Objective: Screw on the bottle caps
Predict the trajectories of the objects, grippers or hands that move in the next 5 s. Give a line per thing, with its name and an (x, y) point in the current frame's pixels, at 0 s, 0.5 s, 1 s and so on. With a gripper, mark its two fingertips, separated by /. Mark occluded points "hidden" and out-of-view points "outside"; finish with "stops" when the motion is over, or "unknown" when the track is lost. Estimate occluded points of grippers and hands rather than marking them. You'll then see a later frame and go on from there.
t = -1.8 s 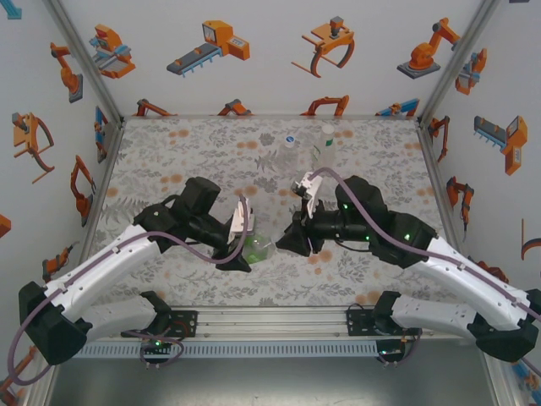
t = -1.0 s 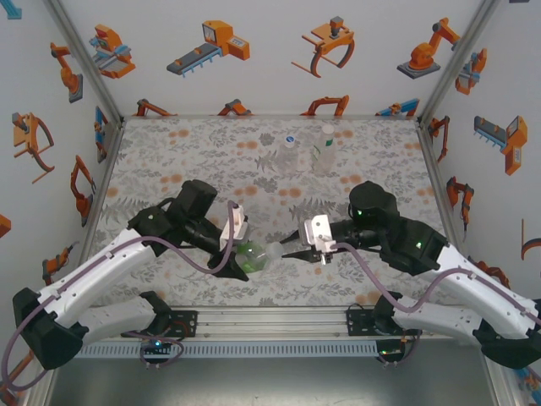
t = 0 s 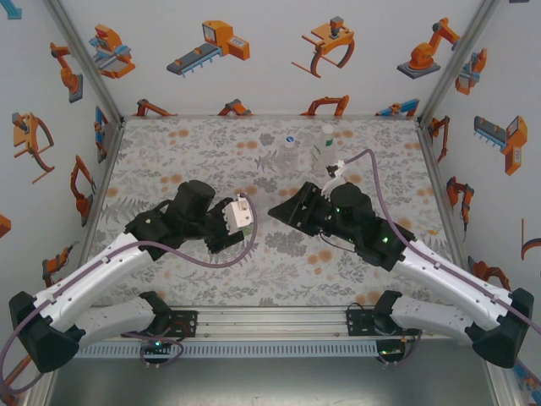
clear bottle with green label: (246, 222) (248, 224) (249, 225) (249, 225) (248, 227) (248, 229) (248, 232) (247, 228) (246, 227) (246, 229) (247, 239)
translucent white bottle cap: (270, 209) (270, 212) (269, 213) (269, 213) (273, 213) (278, 212) (282, 211) (273, 212) (269, 213) (269, 216) (277, 229)
robot's left gripper: (242, 218)/(247, 236) (242, 219)/(247, 237) (242, 221)/(246, 238) (242, 221)/(247, 238) (252, 228)/(254, 248) (253, 229)/(255, 249) (247, 223)/(250, 242) (243, 220)/(248, 239) (243, 220)/(247, 238) (243, 220)/(248, 239) (250, 231)/(252, 250)
robot's right gripper: (280, 197)/(290, 204) (277, 195)/(284, 203) (273, 198)/(278, 204) (272, 198)/(278, 203) (276, 210)/(280, 205) (278, 219)/(281, 209) (288, 194)/(295, 192) (278, 194)/(288, 204) (273, 197)/(278, 204) (273, 198)/(278, 203) (275, 216)/(278, 208)

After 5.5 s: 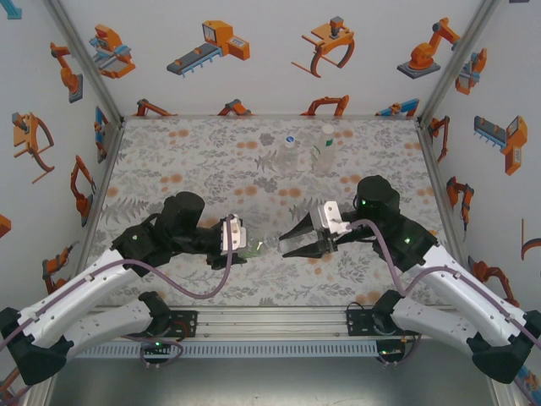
clear bottle with green label: (249, 247) (249, 248) (249, 249) (249, 249) (248, 248) (243, 235) (238, 221) (232, 208) (232, 208) (232, 208) (236, 217)
translucent white bottle cap: (284, 247) (281, 241) (277, 240) (275, 244) (276, 240) (282, 243) (289, 246) (296, 249) (295, 249) (296, 248) (295, 243)
robot's left gripper: (253, 238)/(253, 258) (254, 240)/(253, 260) (253, 242)/(252, 262) (252, 240)/(252, 260) (252, 240)/(251, 260) (244, 223)/(248, 242) (232, 202)/(241, 218) stops
robot's right gripper: (284, 252)/(280, 237) (282, 249)/(278, 234) (277, 248)/(273, 233) (276, 252)/(270, 237) (276, 249)/(272, 234) (273, 219)/(276, 205) (284, 214)/(294, 211) (293, 234)/(302, 232) stops

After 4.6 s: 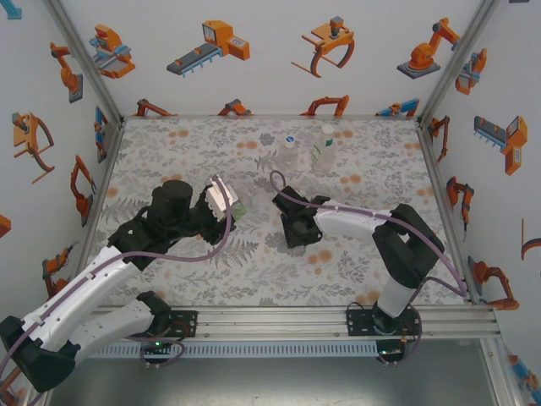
clear bottle with green label: (232, 208) (237, 219) (242, 230) (248, 243) (249, 253) (249, 251) (249, 251) (248, 250) (247, 255) (246, 258) (249, 260)
translucent white bottle cap: (296, 248) (295, 242) (294, 235) (293, 235) (286, 243) (278, 248) (274, 247) (273, 245) (271, 246) (272, 251) (274, 254)
robot's left gripper: (232, 202)/(242, 218) (235, 205)/(244, 221) (245, 215)/(250, 233) (254, 238)/(253, 259) (253, 244)/(252, 264) (252, 243)/(251, 263) (251, 243)/(250, 263) (251, 243)/(250, 262) (252, 247)/(250, 266) (253, 253)/(250, 272) (255, 257)/(250, 275)
robot's right gripper: (289, 234)/(300, 232) (291, 234)/(300, 232) (283, 213)/(292, 208) (288, 236)/(289, 222) (283, 253)/(279, 239) (276, 258)/(272, 243) (272, 257)/(268, 242) (271, 256)/(267, 241) (270, 258)/(265, 244) (271, 263)/(265, 249) (272, 267)/(266, 253)

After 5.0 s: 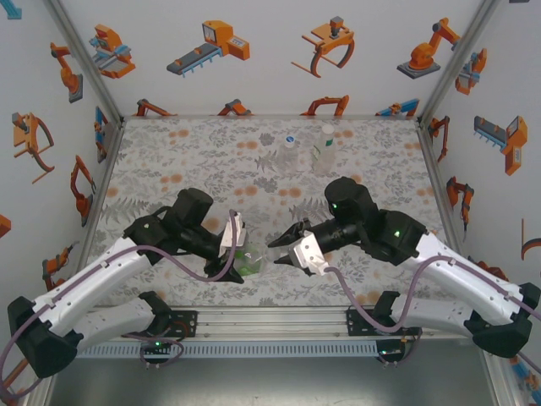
clear bottle with green label: (249, 260) (249, 260) (243, 250) (242, 244) (241, 238) (243, 238) (249, 246) (251, 248) (251, 248) (251, 248) (252, 253)
translucent white bottle cap: (274, 254) (271, 253) (265, 239) (262, 231) (258, 223) (261, 224) (272, 233) (275, 235) (276, 236) (276, 237) (277, 245)
robot's left gripper: (255, 257)/(250, 275) (253, 257)/(249, 275) (247, 242)/(247, 261) (240, 236)/(243, 254) (240, 230)/(244, 248) (250, 228)/(253, 247) (258, 243)/(256, 261) (258, 243)/(256, 261) (258, 243)/(257, 261) (259, 244)/(257, 261) (262, 250)/(258, 268)
robot's right gripper: (272, 267)/(266, 254) (267, 263)/(262, 248) (258, 231)/(262, 222) (260, 214)/(267, 216) (261, 207)/(268, 210) (266, 204)/(279, 200) (269, 224)/(277, 211) (267, 228)/(275, 216) (268, 229)/(276, 217) (269, 228)/(274, 220) (274, 245)/(274, 231)

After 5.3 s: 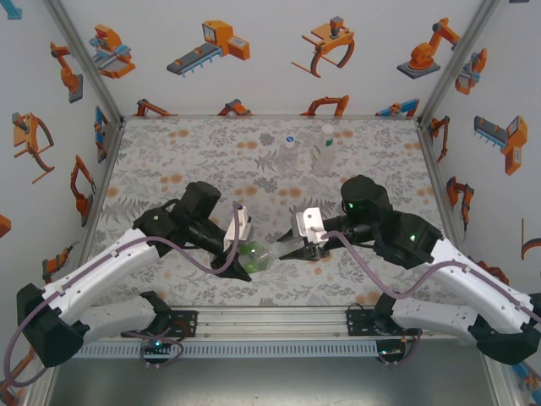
clear bottle with green label: (253, 256) (251, 250) (247, 232) (244, 225) (244, 225) (246, 232) (249, 242) (251, 248) (249, 249) (249, 248) (244, 245)
translucent white bottle cap: (277, 250) (276, 242) (271, 220) (267, 212) (267, 213) (270, 220) (275, 231) (277, 239) (274, 241) (271, 240) (266, 235)
robot's left gripper: (262, 255)/(256, 273) (257, 245)/(255, 263) (248, 222)/(252, 240) (247, 220)/(251, 238) (247, 221)/(251, 238) (250, 224)/(253, 242) (258, 238)/(256, 257) (258, 245)/(254, 264) (258, 246)/(254, 265) (257, 245)/(253, 264) (249, 240)/(249, 259)
robot's right gripper: (276, 255)/(273, 240) (274, 252)/(275, 229) (275, 203)/(285, 202) (274, 197)/(283, 203) (274, 198)/(280, 203) (273, 201)/(280, 202) (270, 226)/(273, 215) (274, 246)/(272, 230) (271, 248)/(269, 232) (268, 246)/(266, 230) (264, 234)/(265, 220)

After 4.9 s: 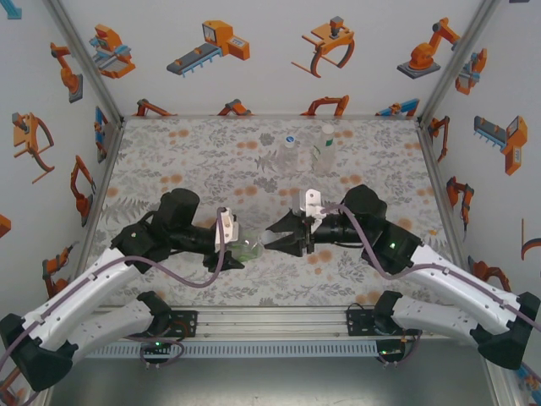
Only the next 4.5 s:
clear bottle with green label: (245, 247) (242, 236) (239, 225) (240, 226) (249, 242) (252, 248) (252, 250) (251, 249) (247, 240) (242, 229)
translucent white bottle cap: (267, 238) (264, 222) (260, 211) (259, 212) (271, 233) (275, 240) (276, 242) (274, 240) (269, 231) (263, 218)
robot's left gripper: (251, 242)/(250, 261) (247, 229)/(249, 248) (239, 218)/(245, 235) (240, 216)/(246, 233) (255, 238)/(254, 257) (259, 247)/(255, 265) (259, 248)/(255, 266) (259, 248)/(255, 266) (249, 232)/(250, 251) (242, 220)/(246, 238)
robot's right gripper: (264, 238)/(265, 224) (265, 213)/(269, 205) (265, 195)/(271, 198) (263, 194)/(275, 196) (280, 228)/(286, 205) (278, 258)/(273, 231) (274, 254)/(269, 234) (271, 251)/(268, 236) (265, 221)/(270, 212) (268, 201)/(274, 204)

